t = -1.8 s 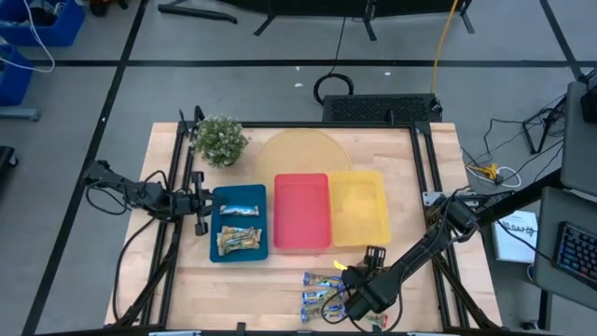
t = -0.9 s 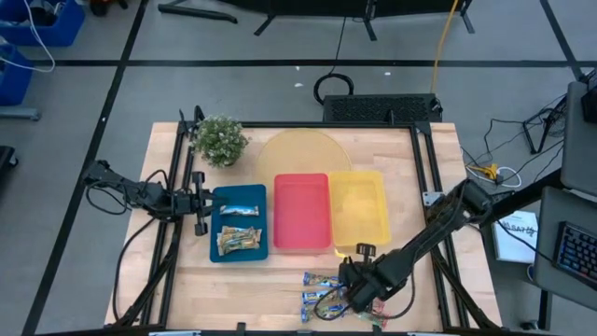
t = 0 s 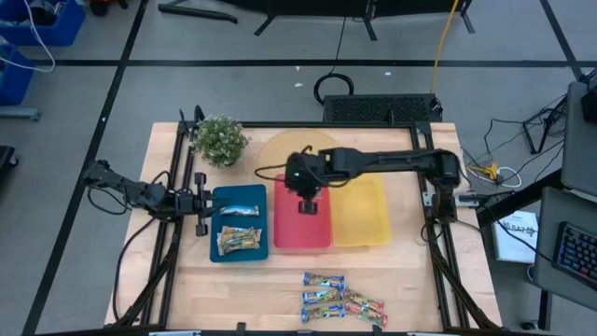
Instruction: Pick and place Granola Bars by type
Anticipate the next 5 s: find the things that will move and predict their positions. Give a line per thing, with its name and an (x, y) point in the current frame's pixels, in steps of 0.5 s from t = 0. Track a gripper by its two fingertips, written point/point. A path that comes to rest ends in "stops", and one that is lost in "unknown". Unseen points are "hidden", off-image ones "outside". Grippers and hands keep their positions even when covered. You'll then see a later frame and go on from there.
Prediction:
robot's right gripper: (296, 191)/(296, 189) (293, 199)/(293, 198) (294, 202)/(294, 196) (305, 191)/(306, 181) (335, 222)/(335, 217) (349, 269)/(349, 269) (359, 297)/(360, 293) (360, 301)/(364, 287) (370, 297)/(373, 284) (380, 275)/(382, 264) (374, 282)/(378, 271)

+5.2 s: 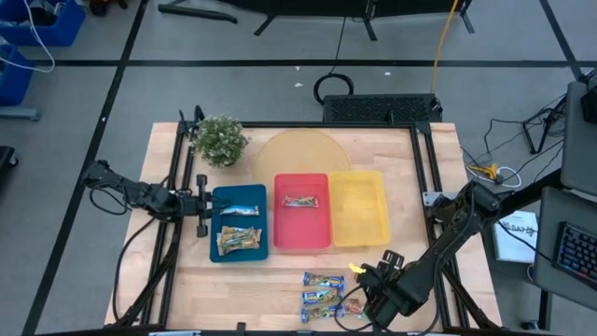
red granola bar: hidden hidden hidden hidden (383, 273) (384, 270) (384, 267) hidden hidden (306, 213) (305, 215)
robot's right gripper: (372, 286)/(377, 274) (376, 285)/(380, 274) (376, 280)/(380, 269) (376, 282)/(379, 267) (379, 285)/(384, 265) (385, 272)/(389, 257) (384, 269)/(385, 263) (349, 271)/(348, 265) (307, 221)/(308, 216) (304, 216)/(304, 211) (303, 217)/(303, 207)

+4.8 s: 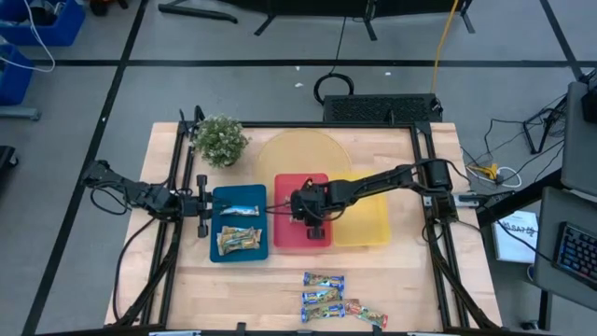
robot's right gripper: (304, 218)/(303, 212) (302, 214)/(303, 202) (332, 228)/(332, 222) (344, 273)/(344, 273) (352, 311)/(352, 311) (358, 326)/(359, 314) (363, 325)/(365, 303) (368, 297)/(368, 278) (365, 295)/(365, 281) (360, 290)/(361, 284) (331, 236)/(331, 232)

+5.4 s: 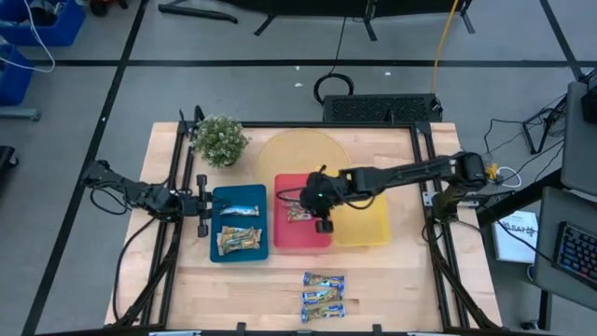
robot's left gripper: (232, 203)/(232, 206) (232, 203)/(232, 206) (232, 203)/(232, 206) (232, 203)/(232, 206) (232, 197)/(232, 200) (231, 196)/(232, 199) (230, 193)/(230, 196) (230, 187)/(231, 190) (300, 221)/(300, 224) (345, 276)/(344, 280) (339, 283)/(338, 295)
robot's right gripper: (304, 211)/(304, 207) (303, 212)/(303, 209) (304, 215)/(304, 205) (308, 206)/(308, 193) (355, 202)/(355, 201) (379, 196)/(379, 196) (377, 209)/(377, 209) (377, 209)/(377, 209) (377, 209)/(377, 209) (376, 211)/(376, 211) (375, 216)/(375, 216)

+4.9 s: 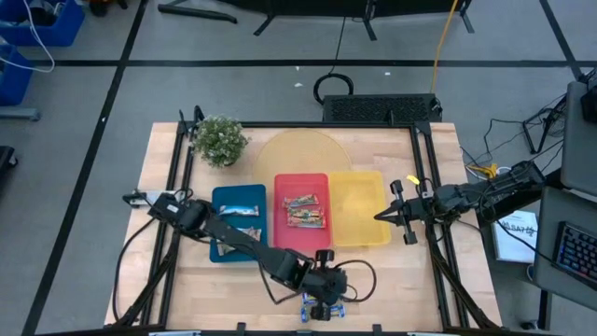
blue granola bar: hidden hidden (324, 280) (326, 282) (332, 284) (347, 254) (358, 205) (354, 201) stops
robot's left gripper: (341, 283)/(341, 290) (333, 275)/(331, 293) (323, 271)/(321, 288) (322, 276)/(320, 290) (327, 282)/(326, 288) (344, 261)/(344, 263) (359, 202)/(359, 204) (352, 199)/(352, 201) (354, 205)/(355, 219) (336, 264)/(336, 278) (323, 290)/(323, 309)

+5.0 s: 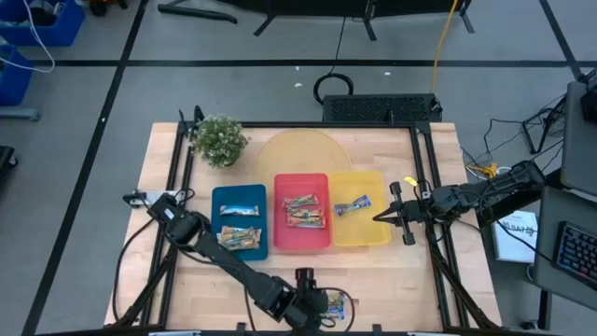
blue granola bar: (324, 300) (324, 300) (324, 300) (326, 299) (336, 295) (336, 293) (340, 282) (356, 231) (358, 206) (353, 205) (353, 208)
robot's left gripper: (323, 290)/(323, 309) (321, 286)/(321, 305) (320, 288)/(320, 306) (321, 282)/(321, 299) (324, 277)/(322, 293) (321, 282)/(319, 294) (332, 289)/(331, 295) (354, 237)/(354, 242) (352, 198)/(353, 202) (348, 201)/(350, 209) (352, 213)/(354, 229)

